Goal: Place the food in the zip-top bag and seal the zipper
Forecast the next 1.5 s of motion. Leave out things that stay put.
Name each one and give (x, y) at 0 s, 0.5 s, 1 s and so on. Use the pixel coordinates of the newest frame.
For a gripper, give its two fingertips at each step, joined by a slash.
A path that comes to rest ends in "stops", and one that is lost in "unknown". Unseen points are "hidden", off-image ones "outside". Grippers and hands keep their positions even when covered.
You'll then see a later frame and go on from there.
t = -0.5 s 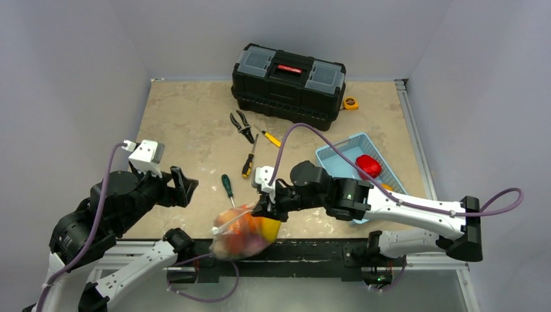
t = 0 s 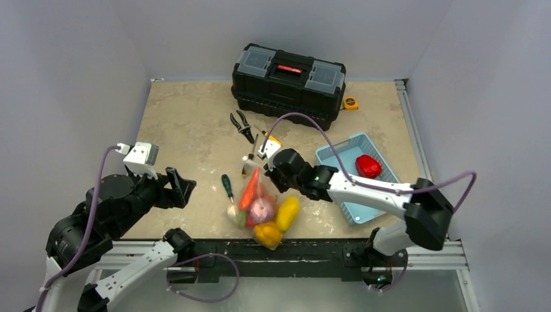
robot's left gripper: (172, 177)/(194, 181) (167, 183)/(189, 186) (164, 185)/(187, 188) (142, 180)/(165, 180)
robot's right gripper: (272, 179)/(272, 179) (284, 174)/(285, 173) (280, 162)/(301, 146) (338, 141)/(367, 131)

